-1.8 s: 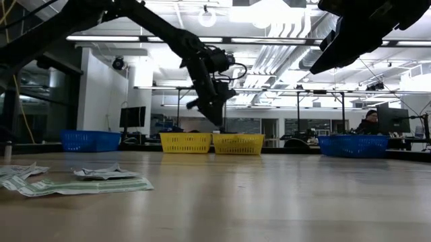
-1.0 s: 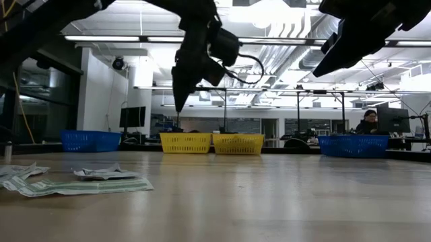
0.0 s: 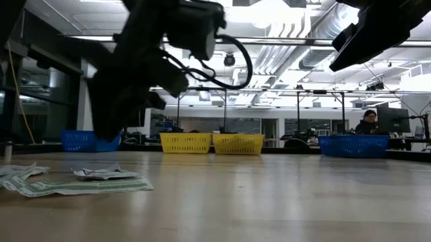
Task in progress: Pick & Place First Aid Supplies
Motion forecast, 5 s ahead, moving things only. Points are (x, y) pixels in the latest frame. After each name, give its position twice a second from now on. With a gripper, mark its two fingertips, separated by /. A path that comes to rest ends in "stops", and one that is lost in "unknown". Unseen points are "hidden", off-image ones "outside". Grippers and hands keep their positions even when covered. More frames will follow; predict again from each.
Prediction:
white square wipe packet: (106, 173) (106, 173) (106, 173) (106, 173) (106, 173) (106, 173) (103, 171) (102, 169) (103, 171) (189, 124) (252, 98)
robot's left gripper: (106, 139)/(98, 137) (103, 166)/(93, 166) (108, 162)/(97, 162) (116, 155)/(104, 156) (120, 159)/(107, 159) (117, 161)/(104, 161) (118, 165)/(104, 166) (112, 171)/(99, 172) (109, 167)/(109, 167) (179, 117)/(179, 117) (236, 95)/(236, 95)

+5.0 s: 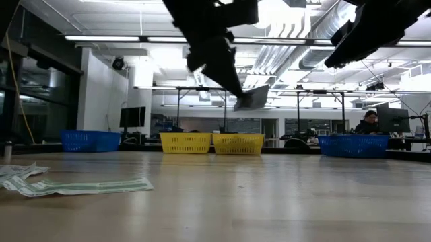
white square wipe packet: (252, 98) (265, 52) (259, 42) (232, 61) (233, 59) (233, 57) (236, 54) (247, 63) (280, 90) (316, 115) (332, 122)
robot's left gripper: (236, 95)/(236, 95) (248, 53)/(248, 53) (244, 41)/(244, 41) (221, 57)/(221, 57) (217, 56)/(217, 56) (221, 55)/(221, 55) (224, 53)/(224, 53) (214, 53)/(218, 58) (185, 68)/(188, 73) (177, 81)/(180, 81) (181, 77)/(182, 77)
robot's right gripper: (329, 64)/(328, 65) (302, 49)/(302, 50) (281, 46)/(281, 47) (264, 61)/(265, 61) (241, 61)/(248, 66) (235, 53)/(241, 59) (237, 58)/(237, 59) (239, 63)/(240, 63) (280, 91)/(280, 91) (320, 120)/(320, 120) (333, 124)/(333, 124)

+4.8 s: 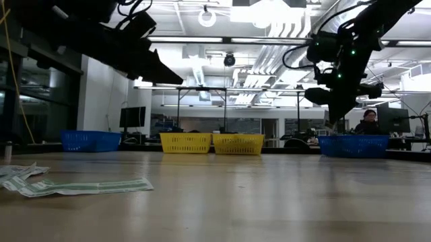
white square wipe packet: (329, 121) (337, 125) (344, 128) (349, 130) hidden hidden hidden hidden hidden hidden hidden
robot's left gripper: (179, 80)/(181, 80) (181, 77)/(183, 77) (181, 78)/(182, 78) (173, 94)/(174, 95) (150, 119)/(150, 118) (97, 113)/(94, 106) (50, 116)/(43, 107) (27, 134)/(17, 128) (56, 152)/(40, 151) (60, 154)/(42, 154) (70, 169)/(53, 174)
robot's right gripper: (332, 123)/(332, 123) (338, 124)/(338, 124) (342, 126)/(348, 125) (338, 125)/(348, 122) (314, 108)/(323, 108) (289, 97)/(293, 100) (282, 82)/(284, 85) (281, 68)/(283, 72) (282, 67)/(283, 71) (281, 83)/(282, 85) (280, 82)/(282, 84)

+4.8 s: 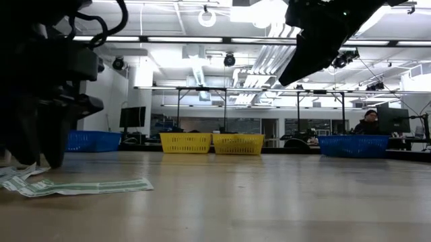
paper-wrapped adhesive bandage: (22, 169) (37, 168) (53, 166) (62, 165) (74, 161) (111, 146) (151, 126) (176, 119) (184, 113) (182, 119) (181, 127)
robot's left gripper: (57, 168)/(38, 171) (83, 168)/(69, 174) (65, 184)/(50, 190) (62, 187)/(55, 189) (72, 178)/(72, 178) (130, 134)/(130, 134) (161, 112)/(161, 112) (182, 108)/(182, 108) (181, 104)/(181, 104) (180, 110)/(180, 110) (181, 119)/(181, 119)

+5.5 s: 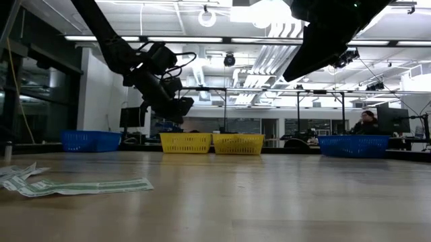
paper-wrapped adhesive bandage: (3, 171) (3, 171) (3, 171) (3, 171) (3, 171) (3, 171) (3, 171) (8, 157) (46, 144) (109, 134) (174, 124)
robot's left gripper: (179, 120)/(182, 120) (180, 106)/(184, 106) (143, 109)/(143, 108) (75, 127)/(67, 125) (20, 125)/(5, 121) outside outside outside outside (114, 129)/(114, 129) (172, 125)/(172, 125)

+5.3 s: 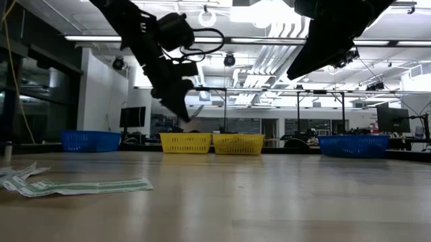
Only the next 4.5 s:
paper-wrapped adhesive bandage: (193, 116) (186, 119) (182, 121) hidden hidden hidden hidden hidden hidden hidden
robot's left gripper: (186, 119)/(186, 119) (181, 114)/(181, 114) (178, 126)/(178, 126) (177, 126)/(180, 126) (181, 105)/(185, 104) (180, 87)/(182, 85) (154, 101)/(155, 99) (129, 108)/(129, 106) (119, 103)/(118, 100) (87, 106)/(82, 99)
robot's right gripper: (289, 75)/(289, 78) (289, 75)/(289, 78) (288, 75)/(289, 78) (288, 75)/(289, 78) (296, 72)/(297, 71) (309, 69)/(308, 74) (320, 81)/(318, 85) (333, 101)/(328, 104) (337, 89)/(331, 93) (337, 70)/(331, 75)

